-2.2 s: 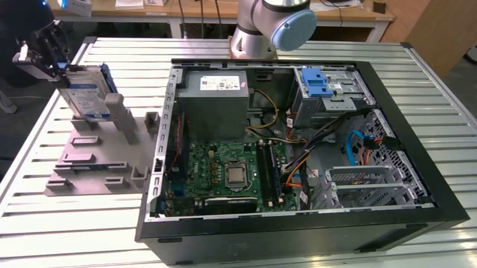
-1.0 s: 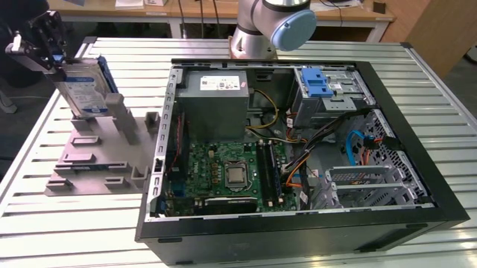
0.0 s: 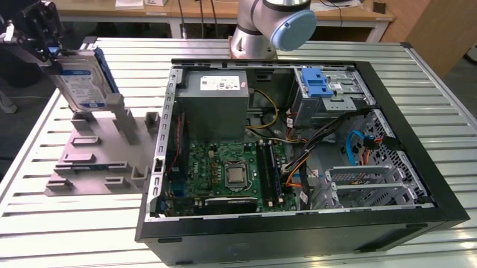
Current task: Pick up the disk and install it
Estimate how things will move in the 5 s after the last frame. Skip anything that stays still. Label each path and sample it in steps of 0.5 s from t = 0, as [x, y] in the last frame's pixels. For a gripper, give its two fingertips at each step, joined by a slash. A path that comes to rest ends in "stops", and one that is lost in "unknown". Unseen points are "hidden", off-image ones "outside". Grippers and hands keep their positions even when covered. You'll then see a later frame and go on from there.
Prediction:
hard drive in blue caddy: [85, 81] [84, 78] [82, 74] [81, 71] [80, 67] [78, 62] [75, 57] [72, 51] [70, 45] [67, 39] [64, 33]
gripper: [64, 68]/[59, 76] [62, 64]/[57, 73] [60, 60]/[54, 69] [58, 56]/[52, 64] [55, 51]/[49, 59] [53, 46]/[46, 54] [50, 40]/[44, 49] [47, 34]/[40, 42] [43, 26]/[36, 35] [38, 18]/[31, 26] [33, 10]/[25, 18]

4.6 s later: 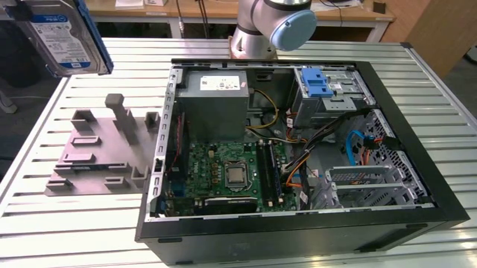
hard drive in blue caddy: [66, 37] [63, 31] [61, 27] [60, 25] [59, 25] [57, 26] [60, 28] [66, 29] [69, 31] [72, 33] [76, 34]
gripper: [37, 16]/[29, 25] [32, 8]/[24, 16] [29, 2]/[21, 10] [29, 1]/[20, 9] [28, 1]/[20, 9] [26, 2]/[18, 11] [28, 4]/[20, 12] [36, 5]/[28, 13] [41, 6]/[33, 14] [41, 9]/[33, 18] [45, 10]/[37, 18]

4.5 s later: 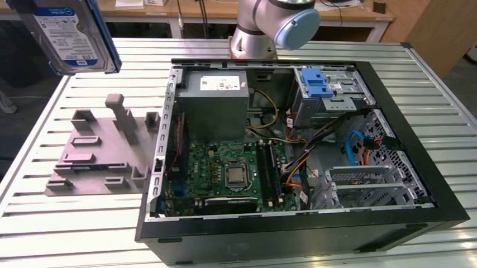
hard drive in blue caddy: [72, 33] [76, 34] [80, 35] [85, 36] [89, 37] [93, 39] [95, 41] [97, 42] [99, 45] [102, 48] [106, 51]
gripper: [41, 9]/[33, 18] [45, 10]/[37, 18] [51, 10]/[44, 19] [57, 10]/[50, 19] [63, 10]/[56, 19] [66, 12]/[59, 20] [68, 13]/[61, 22] [70, 16]/[63, 25] [72, 18]/[65, 27] [74, 21]/[68, 30] [78, 22]/[72, 32]

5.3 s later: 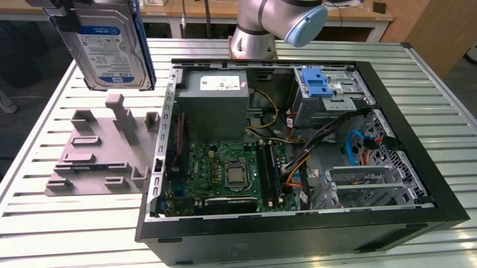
hard drive in blue caddy: [109, 52] [117, 54] [125, 56] [134, 58] [142, 60] [151, 61] [162, 63] [171, 65] [180, 66] [190, 67] [201, 67]
gripper: [81, 24]/[75, 34] [94, 28]/[88, 38] [102, 30]/[96, 41] [109, 32]/[104, 43] [117, 33]/[113, 44] [128, 34]/[124, 46] [137, 36]/[134, 47] [146, 37]/[143, 48] [155, 38]/[152, 50] [165, 40]/[162, 51] [176, 41]/[175, 52]

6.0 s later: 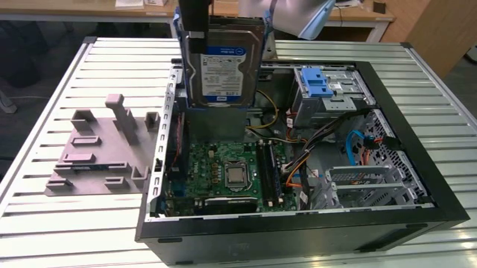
hard drive in blue caddy: [222, 69] [231, 69] [240, 69] [250, 70] [254, 70] [258, 70] [262, 71] [266, 72] [272, 74] [277, 76] [281, 78]
gripper: [203, 42]/[202, 54] [214, 43]/[214, 54] [222, 43]/[223, 54] [227, 43]/[228, 55] [232, 43]/[233, 55] [236, 44]/[237, 55] [240, 45]/[241, 56] [244, 46]/[246, 58] [249, 47]/[251, 59] [253, 49]/[256, 61] [258, 51]/[260, 63]

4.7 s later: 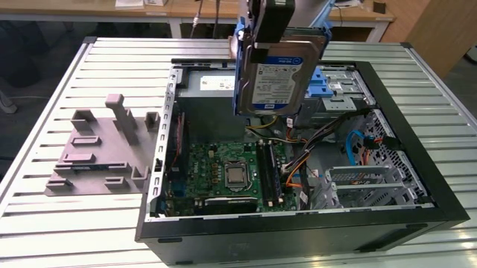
hard drive in blue caddy: [279, 77] [282, 79] [285, 81] [286, 83] [287, 83] [289, 86] [291, 92] [295, 99] [299, 107] [303, 115] [311, 118]
gripper: [255, 50]/[257, 62] [259, 52]/[262, 64] [261, 54]/[264, 67] [263, 57]/[266, 69] [263, 57]/[266, 70] [264, 58]/[267, 71] [266, 64]/[269, 78] [268, 72]/[271, 87] [270, 81]/[273, 97] [276, 87]/[280, 104] [285, 91]/[290, 108]

